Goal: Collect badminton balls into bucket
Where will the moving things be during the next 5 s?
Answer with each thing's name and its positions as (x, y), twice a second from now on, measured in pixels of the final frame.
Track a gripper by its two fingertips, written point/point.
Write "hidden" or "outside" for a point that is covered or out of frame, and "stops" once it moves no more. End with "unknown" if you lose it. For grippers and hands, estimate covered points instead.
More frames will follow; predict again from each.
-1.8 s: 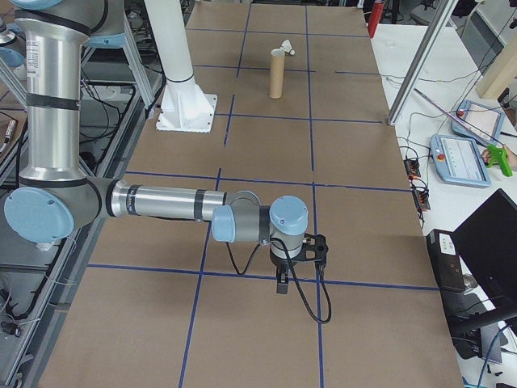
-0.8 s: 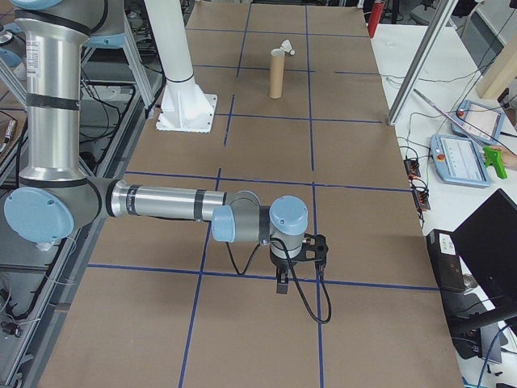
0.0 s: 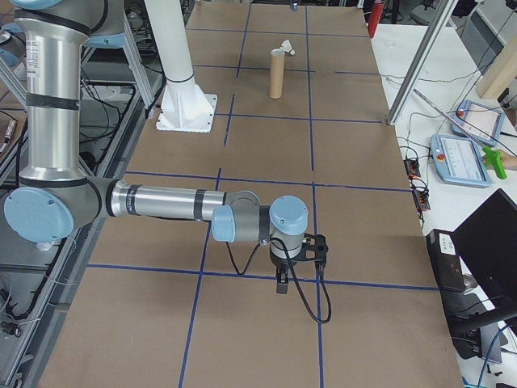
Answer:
white shuttlecock: (288, 48) (288, 48) (288, 48) (288, 48) (288, 48) (288, 48) (288, 48) (287, 47) (286, 45) (285, 39) (287, 26)
right gripper: (294, 11)/(293, 7) (288, 16)/(289, 13) (282, 21)/(286, 19) (280, 30)/(287, 27) (284, 38)/(291, 35) (286, 42)/(293, 39) (287, 45)/(294, 42) (287, 45)/(291, 42) (287, 43)/(289, 40) (287, 37)/(288, 35) (288, 24)/(289, 21)

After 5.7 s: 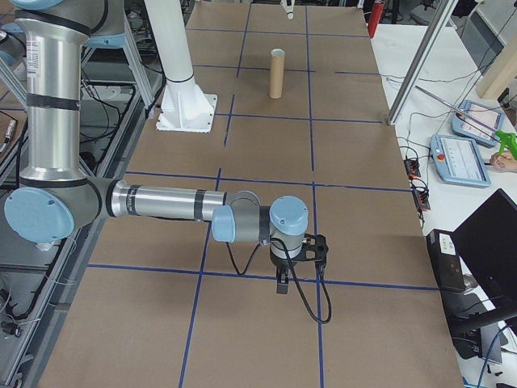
white shuttlecock: (288, 8) (285, 13) (282, 19) (279, 33) (277, 41) (277, 43) (277, 44) (278, 52) stops
right gripper: (289, 6)/(289, 3) (286, 12)/(286, 9) (282, 18)/(282, 15) (278, 33)/(278, 31) (276, 41)/(276, 38) (275, 43)/(275, 40) (275, 43)/(275, 41) (274, 48)/(274, 44) (282, 44)/(282, 39) (293, 36)/(292, 32) (303, 29)/(302, 26)

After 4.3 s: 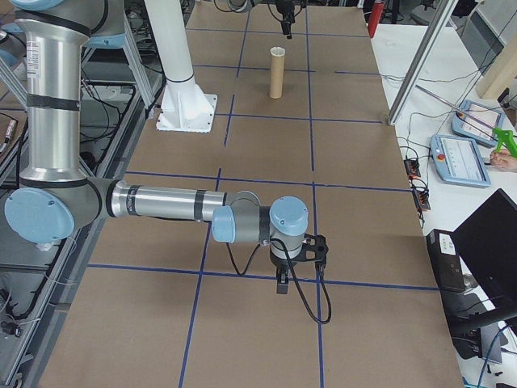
right gripper: (289, 39)/(288, 35) (299, 32)/(298, 28) (309, 25)/(309, 21) (310, 15)/(310, 11) outside outside outside outside outside outside outside

